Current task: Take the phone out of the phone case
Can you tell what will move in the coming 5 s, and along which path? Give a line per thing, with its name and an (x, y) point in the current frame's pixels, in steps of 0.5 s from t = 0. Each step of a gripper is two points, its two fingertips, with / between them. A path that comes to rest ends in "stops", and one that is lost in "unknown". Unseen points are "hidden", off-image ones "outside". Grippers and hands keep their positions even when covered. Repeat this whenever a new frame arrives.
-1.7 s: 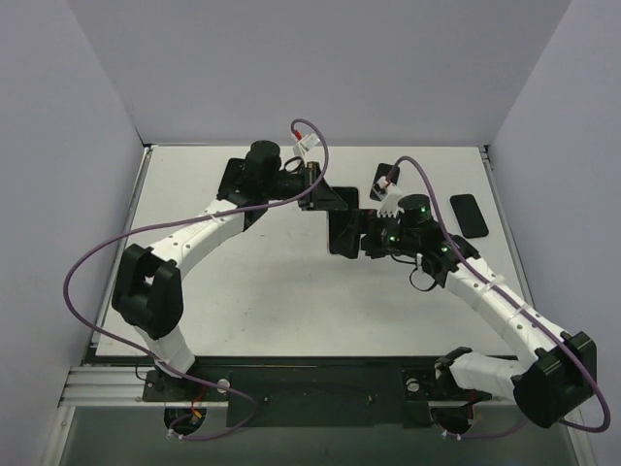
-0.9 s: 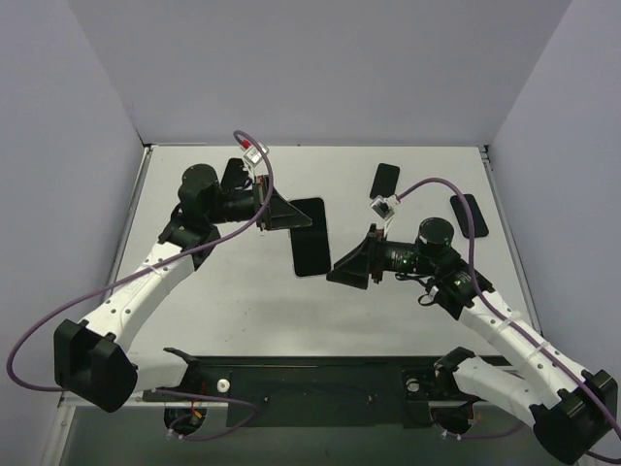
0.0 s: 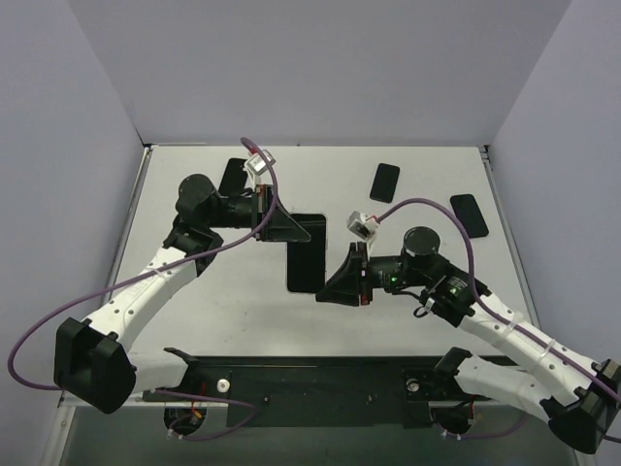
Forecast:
black phone with blue edge: (306, 253) (305, 269) (308, 255) (294, 233) (281, 211) (278, 206) (276, 205) (280, 213) (284, 210) (286, 209) (283, 216)
clear phone case: (306, 253) (305, 269) (308, 255) (294, 233) (281, 211) (278, 206) (276, 205) (280, 213) (284, 210) (286, 209) (283, 216)
robot's left gripper: (312, 235)/(311, 235) (310, 257)/(309, 257) (311, 234)/(310, 234) (285, 208)/(284, 207) (267, 193)/(265, 192) (266, 193)/(264, 192) (265, 194)/(264, 193) (278, 203)/(276, 201) (277, 194)/(274, 192) (278, 190)/(275, 188) (278, 197)/(275, 196)
robot's right gripper: (316, 297)/(317, 294) (310, 317)/(310, 312) (327, 283)/(339, 270) (306, 264)/(312, 257) (300, 245)/(302, 245) (295, 243)/(295, 242) (290, 238)/(291, 238) (285, 259)/(287, 255) (286, 253)/(288, 249) (301, 251)/(302, 251) (322, 266)/(331, 256)

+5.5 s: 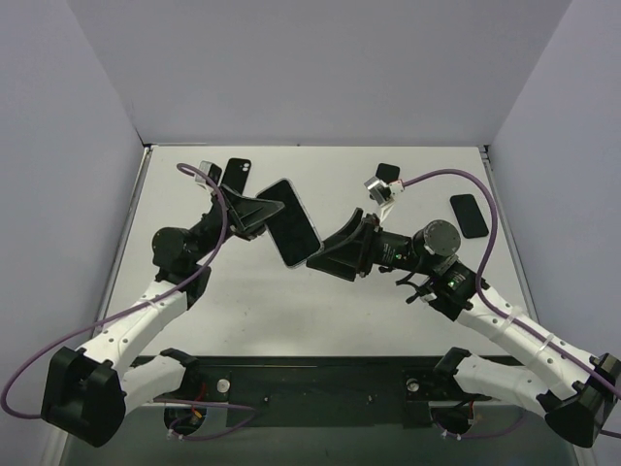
black phone with blue edge: (289, 223) (291, 226) (290, 229) (292, 229) (285, 227) (280, 226) (280, 231) (279, 244) (283, 247) (278, 225) (278, 223)
clear phone case: (289, 223) (291, 226) (290, 229) (292, 229) (285, 227) (280, 226) (280, 231) (280, 244) (284, 247) (278, 225) (278, 223)
robot's left gripper: (286, 204)/(284, 202) (287, 205)/(285, 203) (290, 208)/(288, 207) (296, 207)/(292, 206) (275, 205)/(272, 204) (281, 203)/(280, 202) (281, 207)/(280, 207) (284, 226)/(281, 227) (293, 223)/(290, 223) (277, 203)/(277, 202) (273, 204)/(273, 202)
robot's right gripper: (307, 260)/(307, 251) (304, 262)/(304, 259) (304, 274)/(304, 268) (295, 270)/(296, 267) (315, 278)/(329, 266) (304, 272)/(309, 258) (296, 271)/(296, 269) (293, 295)/(293, 288) (306, 266)/(311, 257) (311, 266)/(325, 259) (303, 257)/(308, 257)

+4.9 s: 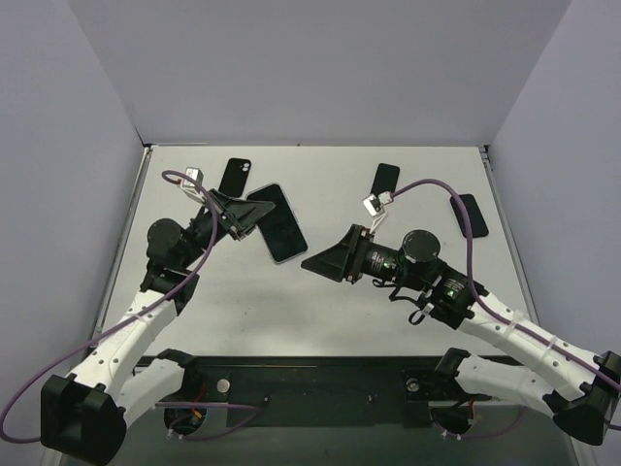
black phone with blue edge: (278, 223) (278, 224) (278, 224) (280, 218) (283, 209) (283, 207) (284, 207) (338, 215) (383, 225) (397, 231) (407, 232)
clear phone case: (278, 223) (278, 224) (278, 224) (280, 218) (283, 211) (278, 221) (274, 258) (276, 277) (276, 276) (276, 269) (275, 256)
robot's left gripper: (274, 204)/(273, 202) (271, 202)/(271, 200) (277, 207)/(276, 205) (274, 218)/(272, 215) (272, 226)/(270, 225) (274, 226)/(273, 226) (278, 222)/(278, 222) (259, 275)/(276, 257) (276, 301)/(293, 279) (257, 279)/(267, 260) (234, 237)/(245, 218)
robot's right gripper: (303, 262)/(309, 261) (302, 240)/(303, 244) (288, 238)/(288, 239) (289, 235)/(289, 236) (292, 221)/(291, 224) (293, 220)/(292, 222) (293, 219)/(292, 221) (335, 229)/(336, 230) (379, 247)/(381, 248) (398, 244)/(400, 246) (407, 238)/(409, 240)

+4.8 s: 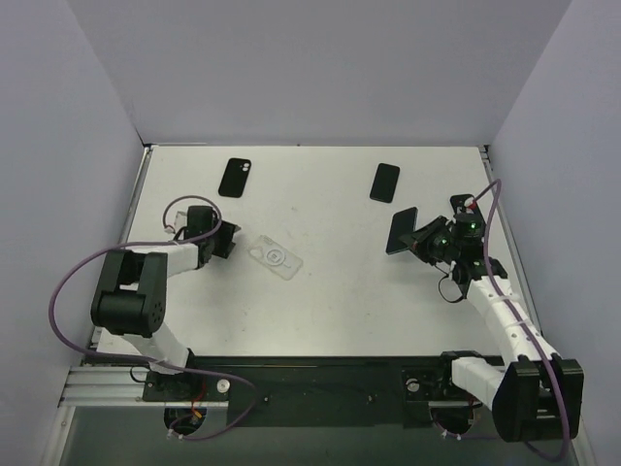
black phone with blue edge: (402, 230) (413, 208) (410, 193) (406, 194) stops
clear phone case: (276, 257) (275, 256) (252, 258) (235, 259) stops
phone in black case: (469, 216) (469, 216) (469, 216) (469, 216) (469, 216) (467, 216) (460, 219) (453, 222) (454, 223) (454, 224) (436, 232)
robot's left gripper: (233, 245)/(238, 229) (303, 255)/(318, 245) (291, 256)/(302, 242) (266, 246)/(281, 231) (319, 199)/(336, 196) (308, 209)/(324, 204) (294, 197)/(306, 188) (296, 196)/(307, 187) stops
robot's right gripper: (402, 238)/(403, 240) (416, 211)/(418, 213) (409, 197)/(412, 200) (407, 198)/(423, 212) (468, 193)/(485, 211) (469, 194)/(486, 214) (451, 207)/(473, 225) (440, 222)/(468, 233) (440, 224)/(467, 234) (441, 225)/(463, 237) (433, 230)/(452, 246)

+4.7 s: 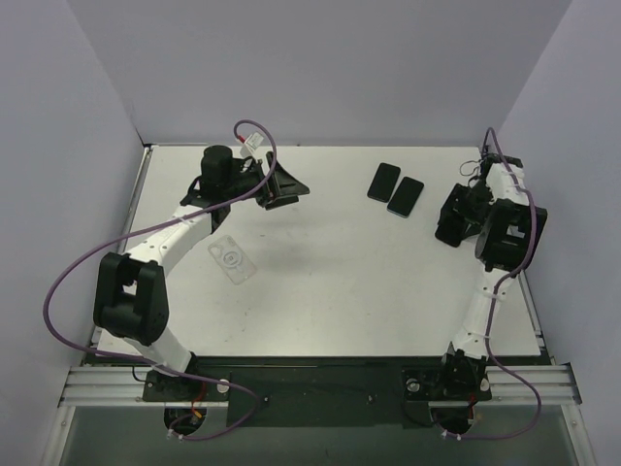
phone in black case: (453, 225) (422, 238) (374, 243) (345, 243) (335, 247) (325, 246) (309, 245) (302, 246) (302, 247) (300, 255) (303, 259)
robot's left gripper: (297, 199)/(308, 189) (305, 210)/(318, 199) (323, 231)/(338, 226) (322, 234)/(338, 231) (335, 238)/(337, 238) (333, 233)/(336, 233) (309, 231)/(310, 230) (308, 230)/(309, 230) (308, 232)/(308, 231) (308, 239)/(307, 238) (316, 245)/(314, 244)
robot's right gripper: (440, 225)/(461, 238) (420, 236)/(435, 255) (357, 244)/(375, 253) (331, 253)/(351, 258) (320, 259)/(341, 260) (329, 271)/(351, 267) (323, 284)/(326, 282) (316, 287)/(317, 285) (309, 292)/(310, 290) (305, 304)/(305, 300) (297, 309)/(296, 307)

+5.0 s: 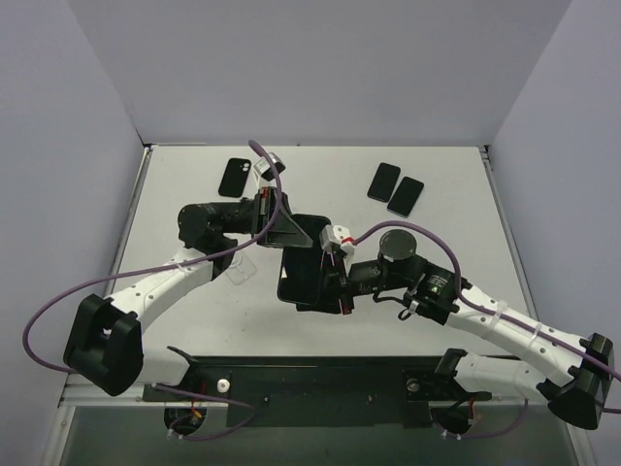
phone in black case: (304, 259) (299, 252) (297, 253) (296, 255) (296, 257) (301, 253) (307, 229) (294, 218) (290, 216) (294, 215) (296, 213)
robot's left gripper: (316, 244)/(314, 243) (307, 234)/(306, 234) (308, 233)/(307, 233) (307, 238)/(306, 238) (309, 237)/(306, 237) (318, 237)/(315, 236) (318, 210)/(316, 208) (294, 199)/(293, 198) (287, 197)/(285, 195) (292, 198)/(290, 197) (295, 199)/(293, 196)
robot's right gripper: (296, 306)/(296, 303) (317, 317)/(320, 295) (309, 301)/(309, 288) (305, 301)/(305, 297) (299, 309)/(298, 301) (299, 306)/(299, 298) (319, 271)/(329, 259) (294, 279)/(304, 264) (288, 260)/(298, 252) (288, 253)/(294, 250) (293, 253)/(296, 250)

